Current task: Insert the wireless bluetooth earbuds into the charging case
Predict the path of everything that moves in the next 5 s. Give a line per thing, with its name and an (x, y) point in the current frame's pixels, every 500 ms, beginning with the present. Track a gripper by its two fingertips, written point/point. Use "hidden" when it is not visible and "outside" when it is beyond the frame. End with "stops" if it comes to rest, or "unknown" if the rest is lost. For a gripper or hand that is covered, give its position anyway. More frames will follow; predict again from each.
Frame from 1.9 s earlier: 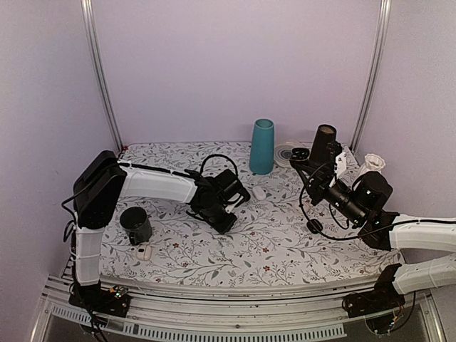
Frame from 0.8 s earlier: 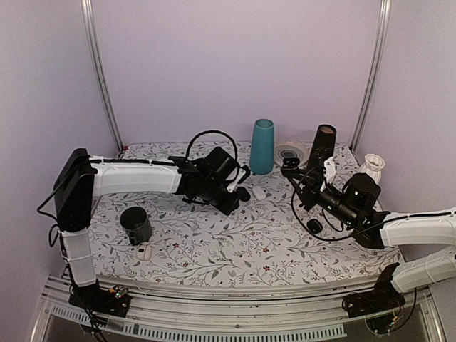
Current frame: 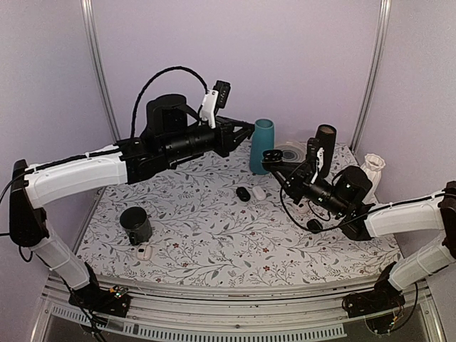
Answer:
black charging case: (272, 158) (262, 150) (262, 148) (261, 146) (262, 145) stops
black earbud: (254, 128) (268, 131) (269, 133) stops
robot's left gripper: (250, 127)/(253, 128) (265, 128)/(268, 130) (269, 132)/(272, 134) (269, 131)/(271, 133) (270, 132)/(273, 134) (270, 132)/(273, 134) (273, 130)/(276, 132) (272, 130)/(276, 132) (270, 131)/(274, 133) stops
robot's right gripper: (272, 167)/(275, 164) (263, 160)/(264, 157) (259, 155)/(260, 152) (258, 155)/(260, 152) (260, 153)/(262, 150) stops

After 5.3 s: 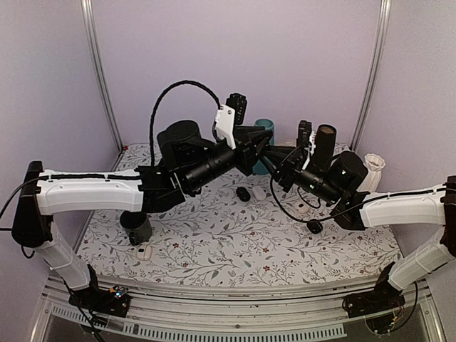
robot's left gripper: (266, 131)/(272, 135) (265, 134)/(272, 138) (265, 134)/(272, 138) (263, 138)/(269, 141) (260, 138)/(267, 142) (261, 140)/(265, 142) (258, 141)/(261, 143) (259, 140)/(264, 143) (259, 137)/(267, 141) stops

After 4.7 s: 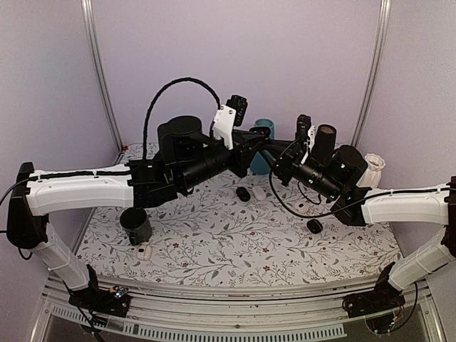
black charging case: (260, 135) (260, 135) (261, 135) (265, 133) (273, 130) (283, 126) (286, 130) (287, 132) (288, 133) (291, 134) (292, 135)
black earbud: (265, 138) (264, 136) (266, 135) (260, 134) (240, 163) (242, 222) (242, 230) (239, 238) (238, 239) (237, 239) hidden
robot's left gripper: (260, 137)/(265, 140) (260, 137)/(263, 139) (265, 137)/(266, 137) (260, 135)/(260, 136) (233, 167)/(233, 167) (239, 225)/(240, 225) (240, 231)/(241, 231) (236, 237)/(239, 239) (233, 235)/(238, 238) (240, 224)/(247, 228) (234, 232)/(243, 239)
robot's right gripper: (259, 146)/(262, 143) (259, 146)/(262, 143) (259, 145)/(263, 142) (263, 142)/(267, 139) (273, 137)/(277, 135) (282, 134)/(286, 132) (284, 138)/(289, 136) (285, 140)/(289, 139) (286, 141)/(290, 140) (290, 141)/(294, 139) (291, 144)/(295, 142)

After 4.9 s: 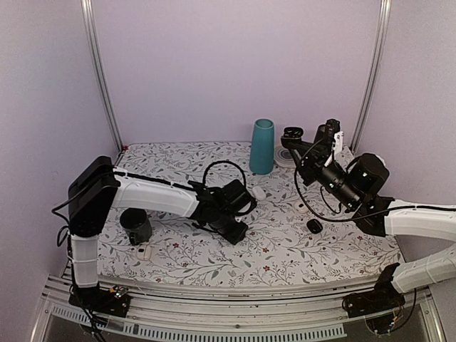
black charging case: (292, 135) (294, 135) (294, 135) (294, 135) (294, 135) (294, 135) (294, 135) (293, 136) (290, 138) (283, 138) (271, 133)
robot's left gripper: (234, 232)/(243, 239) (237, 232)/(244, 238) (237, 236)/(242, 241) (237, 235)/(242, 241) (237, 236)/(242, 241) (236, 236)/(242, 241) (237, 237)/(241, 240) (238, 237)/(241, 240) (246, 203)/(249, 205) (250, 152)/(253, 154) (254, 116)/(257, 117)
robot's right gripper: (291, 144)/(295, 142) (292, 144)/(296, 142) (292, 144)/(296, 142) (292, 143)/(297, 142) (292, 143)/(297, 142) (292, 143)/(297, 142) (292, 143)/(297, 142) (292, 144)/(296, 142) (288, 147)/(293, 145) (282, 147)/(286, 145) (270, 145)/(273, 142)

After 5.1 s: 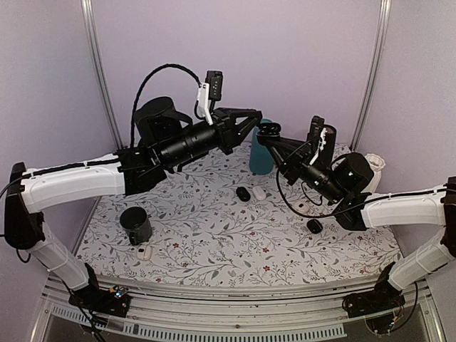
black charging case: (269, 132) (264, 128) (261, 128) (261, 130) (262, 132) (262, 133) (261, 133) stops
black earbud: (260, 115) (266, 117) (268, 121) (269, 124) (271, 127) (270, 128) (267, 129) stops
robot's left gripper: (256, 113)/(259, 114) (264, 114)/(266, 115) (266, 115)/(269, 116) (267, 117)/(269, 119) (269, 120)/(272, 122) (266, 120)/(269, 122) (264, 119)/(267, 122) (264, 120)/(269, 124) (263, 120)/(269, 126) (261, 119)/(269, 126) (256, 117)/(265, 125)
robot's right gripper: (268, 142)/(271, 139) (262, 135)/(265, 132) (257, 137)/(260, 133) (257, 139)/(261, 135) (259, 142)/(262, 138) stops

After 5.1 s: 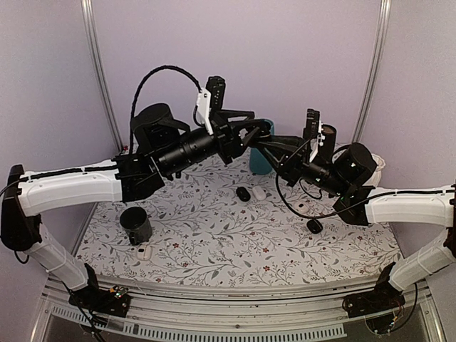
black charging case: (259, 131) (259, 130) (255, 129) (250, 133) (249, 133) (248, 133) (248, 132) (246, 136) (245, 143) (246, 151) (250, 154)
black earbud: (264, 130) (264, 128) (260, 127) (255, 130) (254, 130) (253, 130) (253, 129) (251, 133) (249, 141) (251, 148) (254, 151)
robot's left gripper: (253, 115)/(263, 122) (232, 114)/(239, 119) (234, 141)/(237, 150) (242, 146)/(244, 155) (242, 140)/(244, 147) (244, 140)/(245, 147) (244, 139)/(245, 144) (241, 144)/(243, 149) (236, 145)/(239, 149) (242, 156)/(245, 160) (248, 159)/(251, 164)
robot's right gripper: (258, 143)/(260, 139) (259, 141)/(261, 137) (257, 141)/(258, 136) (252, 144)/(253, 139) (251, 147)/(251, 142) (251, 146)/(251, 141) (250, 144)/(250, 139) (246, 149)/(248, 139) (262, 145)/(269, 143) (265, 125)/(276, 129) (259, 150)/(272, 153)

